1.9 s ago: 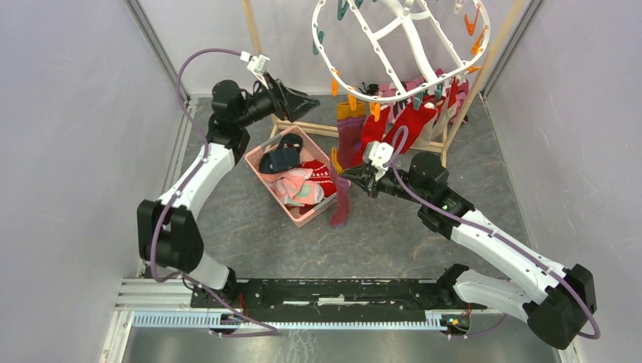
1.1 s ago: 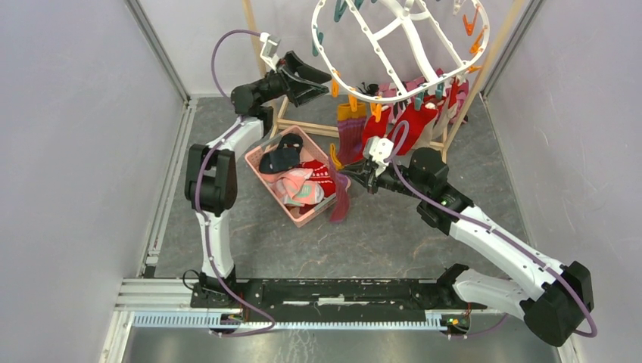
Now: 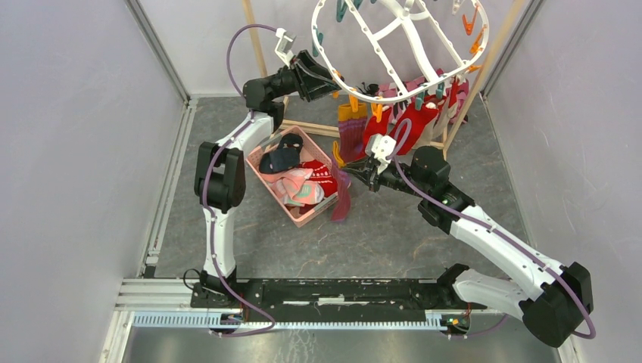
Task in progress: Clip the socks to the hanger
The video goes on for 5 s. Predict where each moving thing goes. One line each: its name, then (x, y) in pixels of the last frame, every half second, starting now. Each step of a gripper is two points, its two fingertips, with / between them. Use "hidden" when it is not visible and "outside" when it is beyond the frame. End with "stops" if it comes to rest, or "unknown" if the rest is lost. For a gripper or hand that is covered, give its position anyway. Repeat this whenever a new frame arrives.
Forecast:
purple sock with yellow cuff: (340, 185) (341, 182) (343, 175) (346, 168) (353, 166) (368, 159) (376, 162) stops
white round clip hanger: (400, 33) (401, 33) (403, 32) (405, 32) (407, 32) (413, 37) stops
robot's left gripper: (344, 78)/(341, 84) (345, 77)/(343, 83) (345, 78)/(344, 80) (349, 82)/(349, 83) (360, 81)/(363, 82) (368, 98)/(372, 98) stops
robot's right gripper: (343, 166)/(343, 166) (343, 166)/(343, 166) (343, 165)/(343, 165) (347, 145)/(347, 145) (358, 144)/(358, 144) (373, 141)/(373, 141) (382, 147)/(382, 147) (378, 143)/(378, 143) (377, 136)/(377, 136) stops

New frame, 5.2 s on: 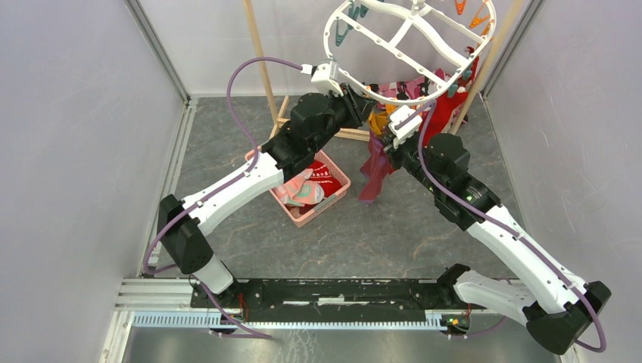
white round clip hanger: (410, 39) (410, 39) (410, 39) (401, 40) (396, 42) stops
robot's left gripper: (369, 100)/(373, 99) (369, 100)/(373, 99) (368, 100)/(373, 99) (360, 102)/(374, 100) (352, 108)/(372, 106) (331, 146)/(349, 156) (307, 163)/(328, 177) (295, 144)/(319, 160) (279, 145)/(302, 163) (280, 154)/(303, 169) (318, 144)/(341, 158)
robot's right gripper: (380, 134)/(380, 134) (376, 129)/(376, 129) (376, 128)/(376, 128) (376, 130)/(376, 130) (371, 137)/(383, 129) (383, 174)/(405, 146) (405, 183)/(432, 164) (442, 155)/(479, 148) (451, 152)/(491, 147) (450, 157)/(489, 152) (392, 199)/(407, 168)

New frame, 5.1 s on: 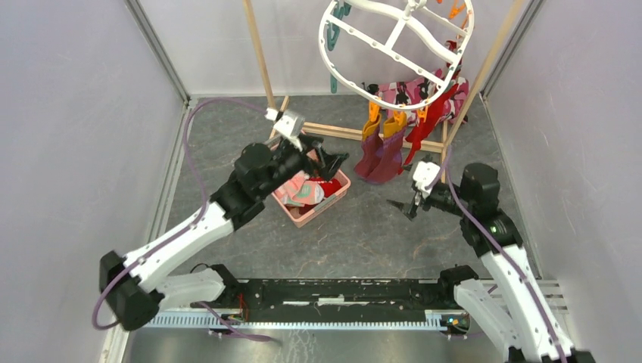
purple sock with yellow cuff: (369, 150) (366, 149) (367, 148) (367, 147) (366, 147) (365, 149) (369, 151) (374, 155) (379, 159) (381, 161) (384, 160)
robot's left gripper: (324, 139)/(346, 151) (350, 138)/(362, 149) (366, 135)/(366, 135) (376, 136)/(376, 136) (351, 118)/(366, 128) (362, 130)/(365, 132) (375, 129)/(375, 129) (384, 131)/(384, 131) (387, 130)/(387, 130) (393, 132)/(393, 132) (389, 131)/(393, 131)
robot's right gripper: (388, 198)/(401, 168) (380, 188)/(392, 156) (371, 174)/(386, 145) (365, 162)/(382, 140) (365, 164)/(382, 142) (365, 164)/(383, 142) (364, 161)/(382, 140) (368, 154)/(387, 136) (380, 152)/(397, 135) (377, 151)/(393, 137) (387, 143)/(387, 143)

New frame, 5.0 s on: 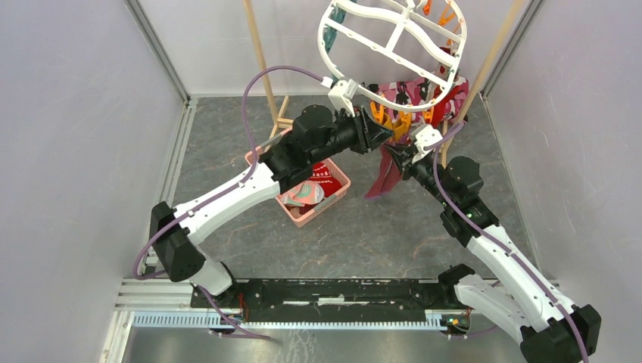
purple sock with yellow cuff: (384, 160) (385, 160) (385, 159) (384, 160) (383, 161) (384, 162) (382, 169) (377, 183) (373, 193) (373, 193) (379, 200)
robot's left gripper: (388, 131)/(393, 132) (349, 119)/(367, 123) (361, 110)/(378, 112) (367, 109)/(382, 111) (377, 110)/(390, 112) (385, 109)/(393, 111) stops
robot's right gripper: (387, 143)/(387, 143) (388, 144)/(388, 144) (388, 143)/(388, 143) (386, 145)/(386, 145) (385, 145)/(385, 145) (385, 145)/(385, 145) (383, 147)/(386, 144) (384, 146)/(388, 143) (366, 199)/(371, 173) (350, 195)/(352, 173) (365, 202)/(365, 202)

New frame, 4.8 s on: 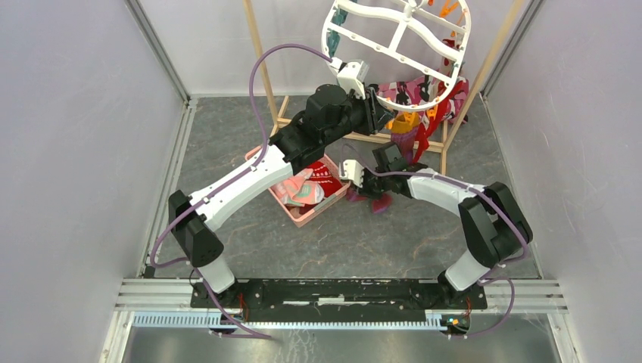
purple sock with yellow cuff: (373, 194) (392, 213) (401, 222) (401, 216) (401, 209) (397, 190) (394, 174) (393, 169) (390, 165) stops
robot's right gripper: (358, 194)/(358, 192) (390, 222)/(389, 220) (380, 227)/(379, 206) (371, 220)/(372, 212) (379, 197)/(379, 197) (393, 169)/(393, 169) (399, 138)/(399, 138) (397, 134)/(397, 134) (395, 131)/(395, 131) stops

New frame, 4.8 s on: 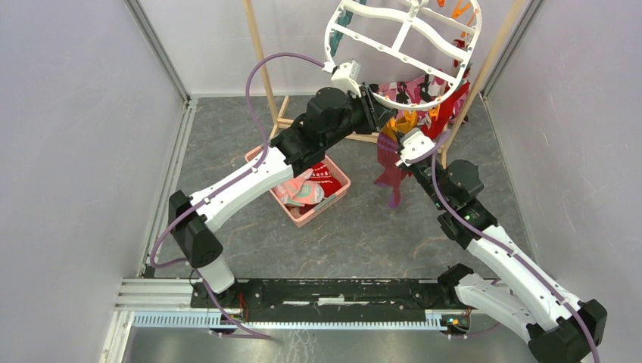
purple sock with yellow cuff: (391, 165) (388, 165) (385, 162) (386, 161) (382, 154) (376, 154) (372, 153) (369, 151) stops
robot's left gripper: (387, 112)/(393, 111) (386, 112)/(392, 111) (387, 112)/(392, 112) (382, 116)/(396, 114) (369, 122)/(391, 120) (345, 146)/(366, 151) (301, 125)/(326, 137) (283, 103)/(309, 120) (277, 104)/(302, 120) (272, 119)/(296, 133) (277, 123)/(302, 135)
robot's right gripper: (395, 129)/(395, 129) (391, 128)/(391, 128) (391, 122)/(391, 122) (392, 123)/(392, 123) (389, 130)/(400, 122) (392, 157)/(416, 133) (446, 144)/(484, 140) (498, 109)/(547, 114) (499, 115)/(549, 120) (494, 117)/(543, 121) (524, 113)/(577, 120)

